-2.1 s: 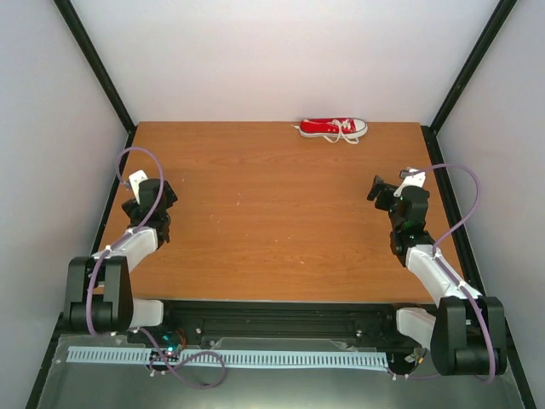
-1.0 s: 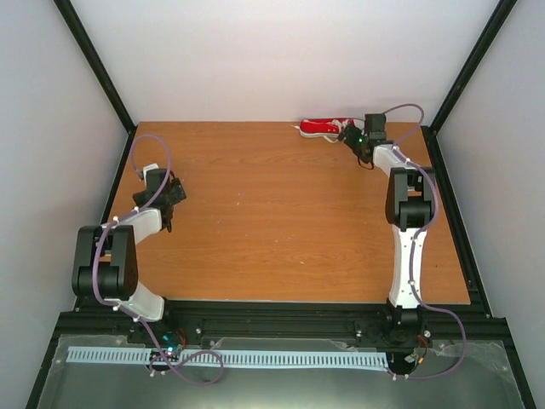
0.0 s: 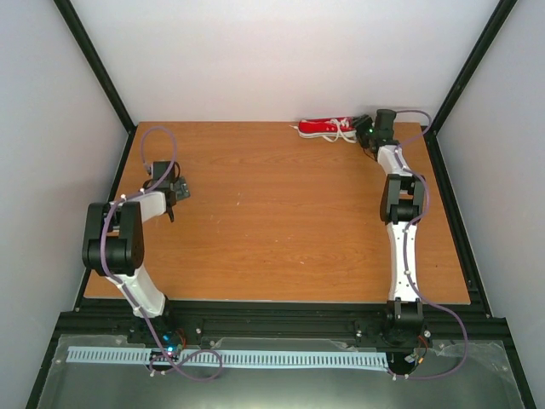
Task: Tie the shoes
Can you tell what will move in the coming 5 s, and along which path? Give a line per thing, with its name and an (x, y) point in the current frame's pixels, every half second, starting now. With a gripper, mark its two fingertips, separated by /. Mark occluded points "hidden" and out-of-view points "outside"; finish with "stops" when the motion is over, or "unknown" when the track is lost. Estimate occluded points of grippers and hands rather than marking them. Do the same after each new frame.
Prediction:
red sneaker: (331, 128) (326, 133) (331, 149) (343, 171) (300, 232) (284, 265) stops
white shoelace: (339, 132) (333, 137) (337, 155) (352, 183) (314, 235) (303, 257) (303, 258) (303, 258) (303, 258) (303, 258) (306, 253)
robot's left gripper: (149, 196)/(177, 187) (150, 197)/(178, 189) (151, 198)/(179, 190) (148, 186)/(178, 176) (207, 186)/(230, 186) (238, 241)/(256, 241) (261, 267)/(282, 269) (268, 262)/(288, 267) (254, 231)/(279, 238) (242, 229)/(270, 236) (240, 223)/(268, 231)
robot's right gripper: (349, 122)/(355, 134) (346, 129)/(348, 132) (348, 129)/(352, 133) (380, 145)/(387, 145) (302, 209)/(306, 208) (286, 214)/(305, 209) (325, 237)/(346, 242) (316, 241)/(334, 245) (320, 243)/(335, 246) (320, 236)/(334, 240) (328, 221)/(329, 221)

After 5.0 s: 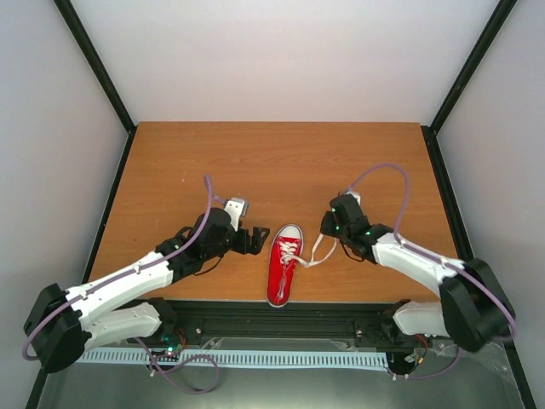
white shoelace: (307, 253) (307, 244) (304, 247) (303, 248) (302, 248) (301, 247) (300, 239) (300, 233) (298, 234) (290, 244) (287, 248)
robot's left gripper: (241, 222)/(268, 230) (270, 221)/(291, 233) (278, 222)/(300, 235) (216, 201)/(247, 203) (212, 201)/(243, 204) (220, 212)/(249, 216) (277, 229)/(297, 242) (297, 227)/(310, 237) (307, 224)/(308, 224) (275, 223)/(275, 223) (272, 233)/(272, 233)
robot's right gripper: (329, 218)/(329, 218) (340, 181)/(341, 181) (326, 182)/(326, 182) (330, 195)/(352, 201) (322, 241)/(335, 243) (325, 238)/(326, 238) (315, 192)/(316, 192) (312, 187)/(312, 187) (313, 185)/(313, 185) (297, 198)/(317, 200) (300, 223)/(320, 224)

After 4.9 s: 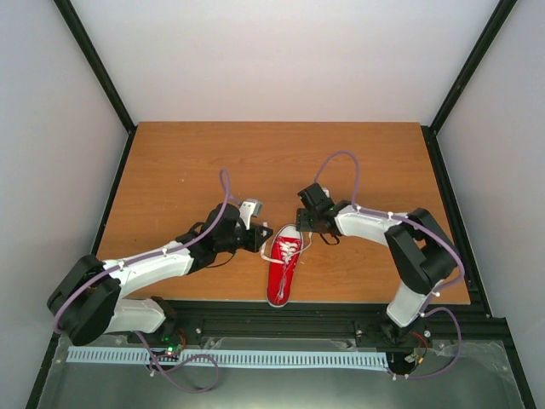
white shoelace: (287, 248) (286, 248) (293, 240) (295, 232) (295, 232) (294, 231) (294, 231) (294, 230) (292, 230) (287, 241) (286, 242)
robot's left gripper: (272, 232)/(272, 232) (273, 236)/(273, 236) (284, 240)/(285, 240) (298, 240)/(301, 243) (297, 235)/(302, 240) (304, 236)/(309, 242) (291, 242)/(298, 249) (291, 249)/(295, 252) stops
robot's right gripper: (299, 221)/(320, 222) (305, 221)/(306, 221) (315, 201)/(316, 202) (318, 194)/(318, 194) (318, 192)/(318, 192) (314, 189)/(314, 189) (311, 188)/(312, 188) (309, 186)/(310, 186) (301, 187)/(301, 187) (287, 202)/(305, 202) (280, 235)/(286, 224)

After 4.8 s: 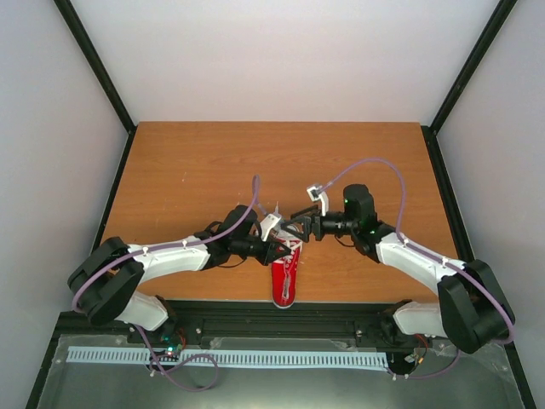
white shoelace: (286, 242) (286, 242) (286, 244) (286, 244) (286, 244) (284, 247) (289, 254) stops
robot's left gripper: (290, 251)/(290, 252) (291, 252)/(291, 252) (291, 252)/(292, 252) (291, 251)/(291, 251) (291, 247)/(292, 248) (276, 230)/(286, 236) (277, 245)/(284, 252) (281, 250)/(287, 256) (280, 252)/(286, 258) (283, 252)/(291, 261) (289, 255)/(290, 256)
robot's right gripper: (282, 226)/(291, 218) (280, 248)/(285, 238) (279, 259)/(283, 250) (280, 263)/(284, 255) (283, 260)/(285, 258) (284, 257)/(285, 257) (285, 254)/(286, 254) (286, 250)/(287, 251) stops

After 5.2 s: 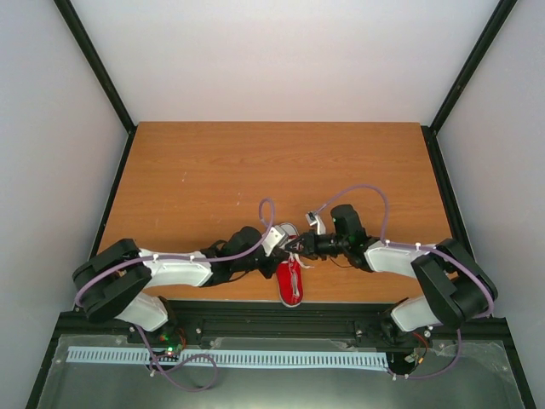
robot's left gripper: (288, 254)/(288, 255) (282, 253)/(283, 253) (288, 253)/(289, 253) (307, 253)/(307, 253) (296, 243)/(296, 244) (285, 248)/(285, 248) (288, 245)/(288, 245) (288, 244)/(289, 244) (286, 240)/(292, 242) (274, 250)/(285, 260) (283, 249)/(291, 257)
robot's right gripper: (286, 247)/(288, 248) (291, 249)/(299, 251) (296, 259)/(298, 259) (299, 258)/(299, 257) (301, 258)/(301, 258) (300, 256)/(311, 254) (291, 257)/(300, 250) (288, 255)/(292, 253) (290, 252)/(290, 252) (286, 248)/(287, 248) (286, 246)/(286, 246)

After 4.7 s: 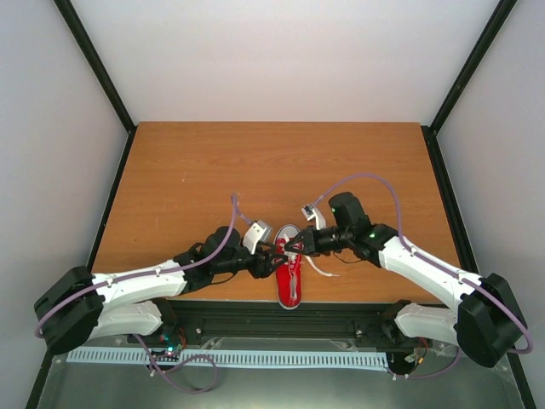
robot's left gripper: (277, 248)/(288, 259) (286, 247)/(292, 253) (271, 240)/(271, 240) (262, 245)/(263, 245) (233, 252)/(234, 252) (224, 262)/(224, 262) (219, 271)/(235, 265) (247, 261)/(262, 265) (259, 266)/(271, 273) (270, 267)/(276, 271) (273, 263)/(274, 263)
robot's right gripper: (286, 247)/(286, 247) (286, 245)/(286, 245) (293, 248)/(306, 248) (302, 262)/(312, 260) (332, 255)/(332, 255) (347, 256)/(347, 256) (345, 261)/(346, 261) (342, 260)/(343, 260) (339, 256)/(340, 256) stops

